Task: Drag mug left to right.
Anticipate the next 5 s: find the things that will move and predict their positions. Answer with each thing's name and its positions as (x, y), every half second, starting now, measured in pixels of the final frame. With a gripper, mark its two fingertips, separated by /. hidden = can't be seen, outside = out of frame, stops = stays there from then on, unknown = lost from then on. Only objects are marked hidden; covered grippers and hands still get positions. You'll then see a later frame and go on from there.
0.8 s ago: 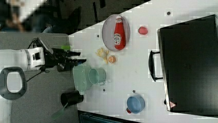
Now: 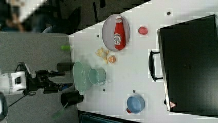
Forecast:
light green mug: (97, 76) (97, 76) (97, 76) (97, 76) (97, 76) (97, 76) (99, 76) (103, 75) (107, 74) (112, 73) (117, 71)
black robot gripper: (65, 74)/(73, 84) (75, 77)/(82, 82) (86, 80)/(92, 80) (94, 79)/(101, 79) (102, 79)/(108, 79) (103, 78)/(107, 78) (105, 77)/(107, 77) (110, 75)/(112, 75) (114, 74)/(116, 74) (119, 72)/(121, 72) (125, 70)/(127, 70)

